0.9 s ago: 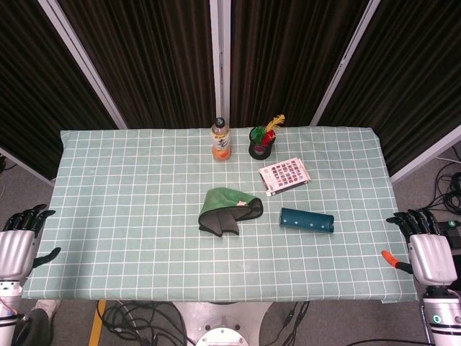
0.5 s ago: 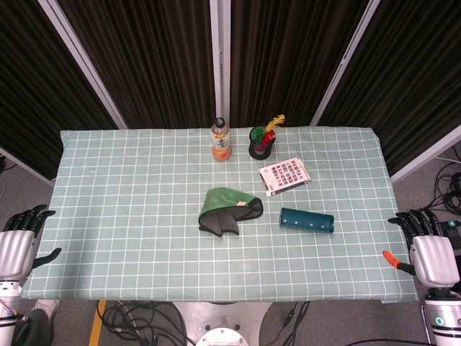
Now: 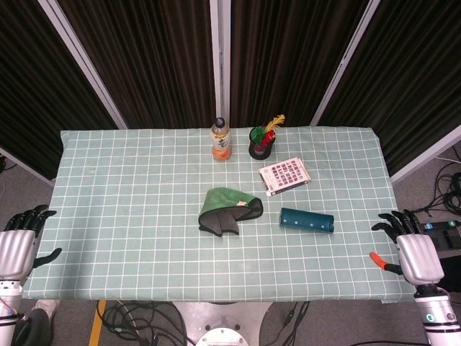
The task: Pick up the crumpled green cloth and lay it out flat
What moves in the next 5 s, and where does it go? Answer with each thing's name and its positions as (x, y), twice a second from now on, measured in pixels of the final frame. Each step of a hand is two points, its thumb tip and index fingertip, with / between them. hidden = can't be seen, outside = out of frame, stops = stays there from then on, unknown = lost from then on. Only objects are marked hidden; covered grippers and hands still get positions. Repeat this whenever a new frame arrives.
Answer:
green cloth with black trim: (228, 210) (228, 210) (228, 210) (227, 211) (226, 212) (224, 212) (220, 208) (216, 189) (202, 191) (195, 193) (196, 193)
left robot hand: (61, 250)/(56, 212) (62, 251)/(57, 212) (63, 250)/(58, 212) (67, 247)/(64, 210) (81, 242)/(78, 205) (117, 224)/(115, 189) (151, 211)/(151, 179) (168, 207)/(169, 176) (168, 208)/(166, 180) (175, 209)/(170, 187) (184, 207)/(175, 185)
right robot hand: (371, 254)/(372, 228) (313, 237)/(310, 213) (269, 222)/(264, 205) (246, 214)/(242, 203) (235, 207)/(231, 199) (217, 198)/(214, 190) (209, 183)/(205, 175) (214, 160)/(210, 152) (198, 173)/(193, 165) (186, 181)/(181, 172) (178, 185)/(174, 177)

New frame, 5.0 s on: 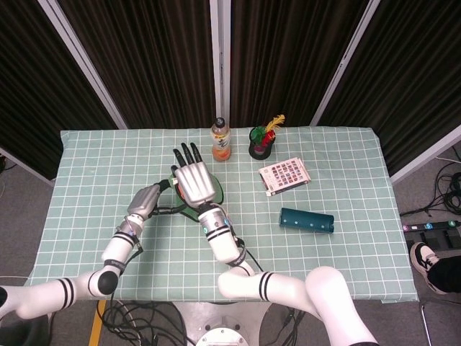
green cloth with black trim: (196, 193) (197, 195) (196, 193) (201, 190) (204, 188) (206, 190) (204, 172) (201, 180) (204, 195) (206, 212) (207, 219)
left robot hand: (184, 207)/(175, 185) (184, 207)/(178, 185) (187, 210)/(181, 194) (182, 207)/(179, 198) (177, 204)/(176, 198) (170, 196)/(169, 189) (159, 163)/(157, 155) (160, 183)/(158, 175) (164, 216)/(163, 209) (164, 241)/(163, 234) (162, 252)/(165, 242)
right robot hand: (178, 185)/(174, 177) (179, 185)/(175, 176) (191, 180)/(188, 172) (203, 177)/(200, 169) (213, 175)/(210, 166) (221, 169)/(219, 161) (224, 154)/(222, 145) (227, 175)/(223, 166) (237, 208)/(232, 199) (244, 231)/(240, 222) (245, 250)/(240, 239)

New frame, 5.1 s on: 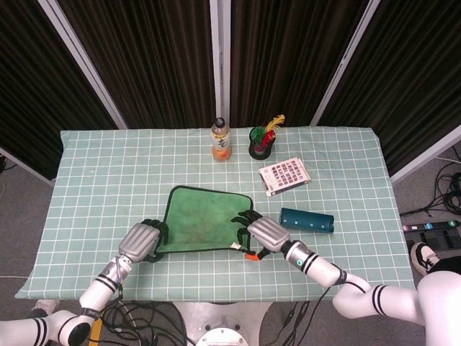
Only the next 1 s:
green cloth with black trim: (207, 220) (206, 231) (206, 231)
left robot hand: (162, 254)/(165, 244) (161, 262)/(174, 223) (120, 223)/(118, 182)
right robot hand: (246, 254)/(241, 243) (241, 263)/(233, 228) (297, 217)/(287, 191)

